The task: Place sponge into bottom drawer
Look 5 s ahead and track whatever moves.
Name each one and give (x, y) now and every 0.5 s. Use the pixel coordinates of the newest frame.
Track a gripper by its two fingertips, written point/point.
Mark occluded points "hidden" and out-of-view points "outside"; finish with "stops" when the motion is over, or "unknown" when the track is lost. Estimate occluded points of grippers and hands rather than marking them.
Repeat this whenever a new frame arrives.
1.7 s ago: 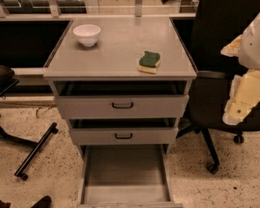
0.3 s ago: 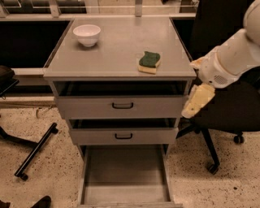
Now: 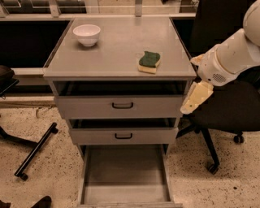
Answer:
robot gripper: (184, 111)/(191, 61) (177, 105)/(183, 55) (164, 92)/(168, 46) (151, 80)/(155, 37) (144, 74)/(152, 36) (145, 75)/(153, 37) (147, 75)/(155, 38) (147, 74)/(155, 37) (144, 70)/(151, 32) (141, 68)/(148, 28) (141, 68)/(147, 27)

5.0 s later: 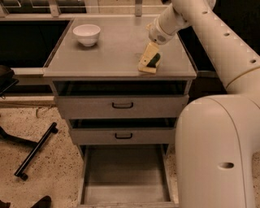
green and yellow sponge: (149, 62) (149, 62) (149, 62) (149, 62) (149, 62) (149, 61) (148, 59) (157, 47) (153, 43) (151, 46) (147, 64)
robot gripper: (141, 68)/(147, 27) (141, 68)/(147, 28) (144, 71)/(150, 33) (146, 73)/(153, 38) (146, 73)/(152, 42) (146, 69)/(150, 46) (146, 65)/(148, 51) (154, 49)/(156, 40) (152, 50)/(154, 39) (149, 54)/(151, 42) (146, 72)/(148, 60)

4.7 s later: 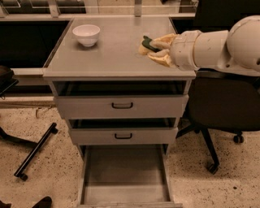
green and yellow sponge: (150, 47) (146, 72) (142, 97) (138, 116) (137, 120) (134, 132) (130, 154) (126, 167) (125, 167) (124, 158) (121, 162)
robot gripper: (149, 55)/(151, 43) (144, 80)/(146, 69) (139, 106)/(142, 94) (136, 124)/(139, 113) (134, 129)/(138, 118) (132, 140)/(135, 130) (127, 161)/(130, 153) (123, 174)/(126, 166) (122, 174)/(125, 166) (121, 165)/(124, 158) (118, 168)/(121, 162)

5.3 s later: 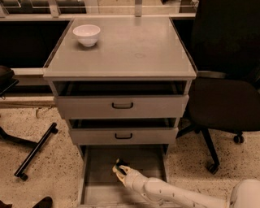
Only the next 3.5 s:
green and yellow sponge: (120, 167) (120, 169) (119, 172) (118, 175) (117, 179) stops
robot gripper: (117, 173)/(120, 167) (116, 174)/(120, 168) (115, 177)/(118, 171) (113, 181)/(116, 175) (111, 186)/(114, 179) (110, 187)/(114, 178) stops

